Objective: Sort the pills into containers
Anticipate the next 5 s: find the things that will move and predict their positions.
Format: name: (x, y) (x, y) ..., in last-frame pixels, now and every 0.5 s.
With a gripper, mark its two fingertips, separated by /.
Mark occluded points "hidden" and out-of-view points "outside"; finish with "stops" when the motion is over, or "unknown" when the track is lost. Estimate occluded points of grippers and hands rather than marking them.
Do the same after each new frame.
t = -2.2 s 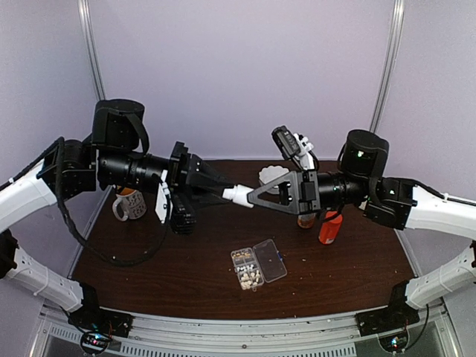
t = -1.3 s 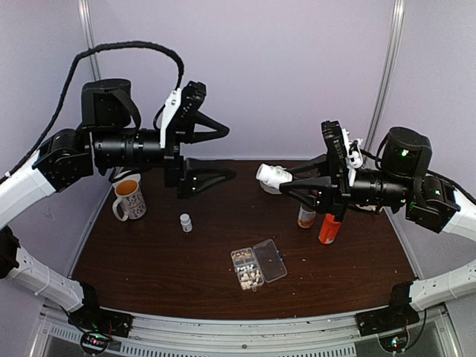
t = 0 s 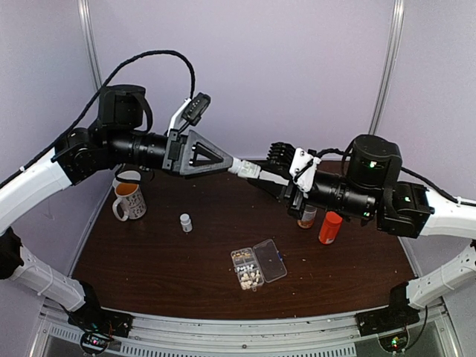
small white pill bottle: (245, 169) (241, 170) (240, 171) (239, 172) (237, 173) (231, 176) (235, 175) (257, 176) (252, 177) (239, 175) (239, 174)
robot's left gripper: (227, 167)/(231, 162) (230, 169)/(234, 165) (230, 171)/(233, 168) (230, 170)/(231, 169) (230, 166)/(230, 167) (216, 177)/(213, 188) (215, 199)/(214, 202) (217, 147)/(219, 186) (223, 158)/(226, 165) (225, 172)/(229, 172) (226, 175)/(231, 173)
robot's right gripper: (249, 179)/(254, 166) (245, 180)/(249, 167) (244, 181)/(248, 168) (244, 181)/(248, 168) (243, 179)/(247, 167) (235, 189)/(236, 181) (243, 171)/(241, 168) (274, 174)/(274, 165) (257, 187)/(262, 173) (244, 186)/(249, 172) (244, 183)/(250, 170)

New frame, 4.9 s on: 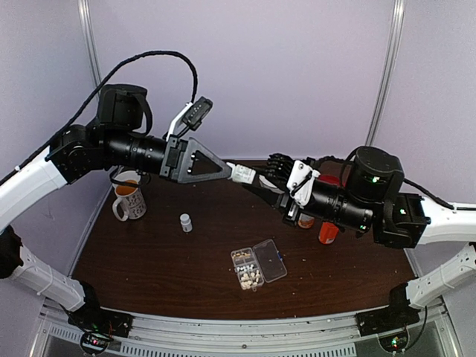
small white pill bottle: (239, 173) (238, 175) (236, 176) (228, 167) (227, 167) (228, 172) (229, 175) (229, 177) (228, 177) (225, 177) (223, 179)
robot's left gripper: (225, 175)/(230, 173) (227, 176)/(230, 174) (227, 176)/(228, 176) (220, 166)/(220, 167) (216, 162)/(214, 170) (214, 147)/(209, 182) (217, 150)/(212, 182) (219, 161)/(214, 185) (218, 163)/(214, 187) (216, 170)/(214, 182) (215, 169)/(212, 183)
robot's right gripper: (244, 183)/(250, 170) (243, 184)/(248, 171) (241, 186)/(246, 172) (233, 177)/(238, 165) (234, 172)/(235, 166) (237, 176)/(237, 170) (237, 181)/(238, 175) (237, 181)/(238, 175) (236, 180)/(236, 173) (234, 181)/(234, 175) (231, 179)/(231, 176)

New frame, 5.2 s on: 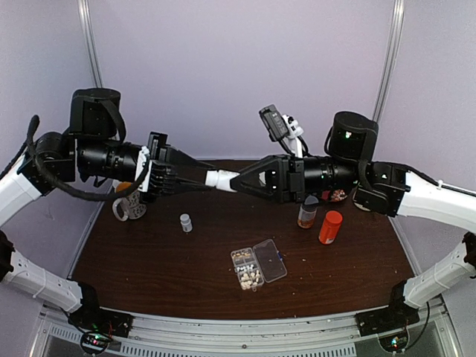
small white pill bottle: (222, 180) (223, 180) (223, 180) (220, 221) (221, 229) (212, 226) (200, 222) (202, 223) (202, 223) hidden hidden
robot's left gripper: (214, 173)/(211, 187) (216, 174)/(213, 185) (219, 171)/(216, 180) (212, 211)/(209, 222) (221, 220)/(223, 227) (210, 218)/(214, 222) (196, 220)/(201, 223) (195, 211)/(210, 221) (191, 195)/(204, 201) (208, 244)/(219, 248) (227, 261)/(227, 261)
robot's right gripper: (232, 181)/(231, 179) (232, 180)/(231, 180) (234, 173)/(232, 175) (263, 165)/(270, 157) (271, 180)/(289, 171) (295, 183)/(316, 176) (298, 185)/(319, 178) (297, 184)/(319, 177) (287, 208)/(306, 200) (292, 254)/(303, 249) (296, 268)/(296, 268)

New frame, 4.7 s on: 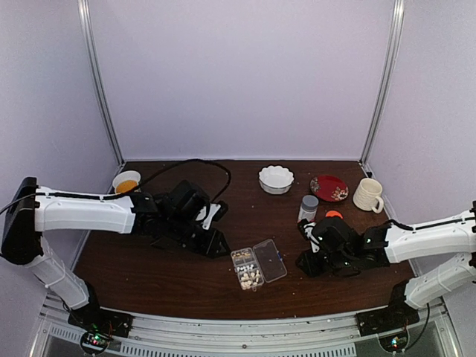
robot's left gripper: (220, 250)/(229, 252) (228, 268)/(228, 268) (231, 275)/(231, 275) (236, 272)/(236, 272) (242, 273)/(242, 273) (235, 258)/(235, 258) (251, 264)/(251, 264) (247, 266)/(248, 266) (237, 271)/(237, 271) stops
robot's right gripper: (297, 264)/(303, 261) (292, 270)/(292, 270) (280, 269)/(280, 269) (271, 268)/(271, 268) (255, 272)/(255, 272) (253, 273)/(253, 273) (253, 273)/(253, 273) (253, 273)/(253, 273) (253, 272)/(253, 272) (262, 270)/(262, 270) (262, 272)/(271, 268)

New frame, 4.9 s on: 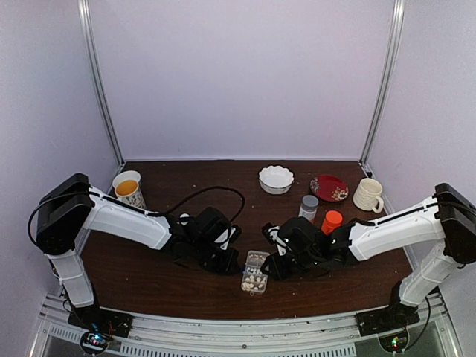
robot's left gripper: (239, 271)/(239, 271) (238, 272)/(238, 272) (240, 272)/(240, 272) (245, 271)/(245, 271) (243, 269)/(244, 269) (247, 270)/(247, 270) (192, 217)/(214, 221) (125, 196)/(155, 200) (98, 198)/(128, 202) (89, 206)/(117, 207) (94, 192)/(120, 193)
robot's right gripper: (262, 270)/(271, 266) (258, 272)/(266, 269) (258, 272)/(266, 269) (261, 267)/(269, 264) (262, 267)/(270, 263) (264, 265)/(275, 260) (317, 207)/(345, 201) (369, 195)/(399, 198) (359, 203)/(386, 202) (363, 183)/(390, 187) (362, 185)/(389, 188)

